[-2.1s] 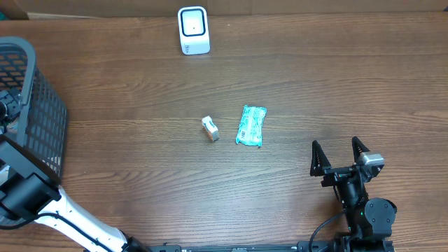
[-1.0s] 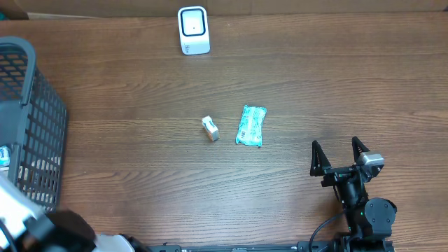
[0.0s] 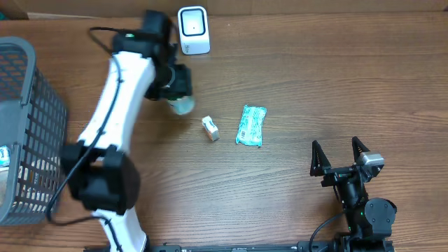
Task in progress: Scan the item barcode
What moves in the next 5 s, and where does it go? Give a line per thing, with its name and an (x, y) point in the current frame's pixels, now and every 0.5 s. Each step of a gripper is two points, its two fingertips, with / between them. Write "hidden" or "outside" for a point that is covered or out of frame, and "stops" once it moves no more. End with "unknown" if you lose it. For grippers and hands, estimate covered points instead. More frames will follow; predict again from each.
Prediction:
green-lidded jar: (180, 102) (197, 113) (194, 118) stops
beige and brown snack pouch: (18, 175) (18, 175) (18, 175) (18, 175) (18, 175) (18, 175) (18, 175) (18, 175) (16, 175) (10, 166) (3, 155)
robot's left gripper: (164, 93)/(186, 90) (189, 106)/(209, 107) (182, 116)/(207, 118) (113, 68)/(150, 58) outside outside outside/(1, 153) outside/(15, 168) (23, 207)/(39, 174) (26, 189)/(29, 185) (3, 175)/(7, 168)

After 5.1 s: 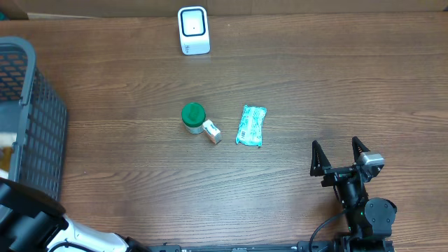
beige and brown snack pouch: (2, 153) (53, 139) (105, 125) (148, 118) (161, 139) (167, 148) stops
robot's left gripper: outside (7, 62)/(14, 54) (125, 101)/(133, 100) (146, 136)/(153, 135) (157, 138)/(182, 139) (143, 82)/(171, 79) outside/(25, 57) outside outside outside/(14, 135) outside/(16, 149)

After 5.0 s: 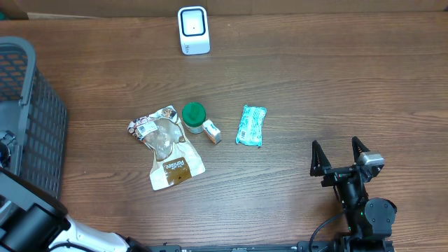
robot's left gripper: outside/(16, 149) (11, 159)/(13, 157) (11, 146)/(11, 146) outside (105, 113)/(105, 113) (139, 120)/(157, 115) (105, 112)/(141, 106) (51, 131)/(91, 111) (38, 132)/(75, 110) (41, 129)/(78, 108) (47, 126)/(83, 106)

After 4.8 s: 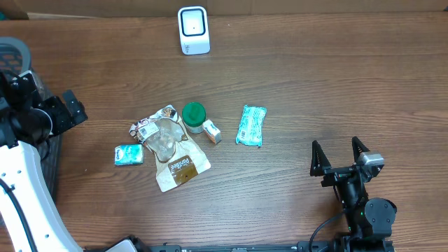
teal wipes packet: (251, 126) (251, 126) (251, 126) (251, 126) (251, 126) (251, 126) (259, 130) (259, 130) (260, 129) (262, 119) (265, 110)
robot's right gripper: (317, 143)/(352, 139) (316, 142)/(351, 137) (314, 130)/(347, 119) (290, 93)/(319, 91) (254, 88)/(270, 85) (229, 103)/(238, 102) (251, 111)/(260, 111) (283, 101)/(300, 105) (270, 122)/(283, 124) (268, 126)/(270, 127) (273, 108)/(273, 108)

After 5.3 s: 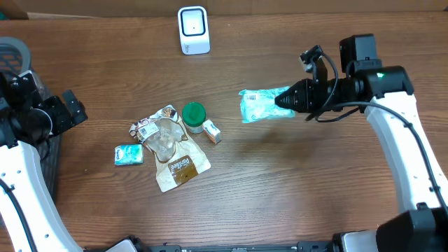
teal wipes packet: (267, 104) hidden hidden hidden (202, 9) (199, 11) (263, 50) (320, 86) (324, 109) (325, 109) hidden
robot's right gripper: (279, 102)/(279, 102) (248, 75)/(248, 75) outside outside (204, 8)/(204, 8) (205, 11)/(205, 11) (320, 34)/(320, 34) (333, 94)/(333, 94) (333, 108)/(345, 118) (299, 102)/(317, 109) (245, 125)/(262, 122)

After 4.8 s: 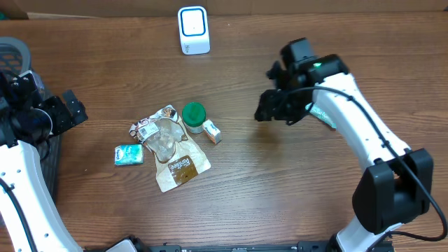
small orange and white pack: (212, 132) (212, 132) (212, 132) (212, 132) (213, 131) (220, 128) (235, 120) (234, 129) (242, 131) (262, 137) (262, 137)
robot's right gripper: (257, 119)/(272, 118) (236, 124)/(254, 120) (219, 127)/(239, 117) (208, 132)/(227, 120) (208, 132)/(227, 120) (223, 134)/(227, 132) (238, 123)/(239, 121) (237, 130)/(237, 128) (240, 132)/(239, 120) (232, 114)/(253, 93) (252, 131)/(263, 129)

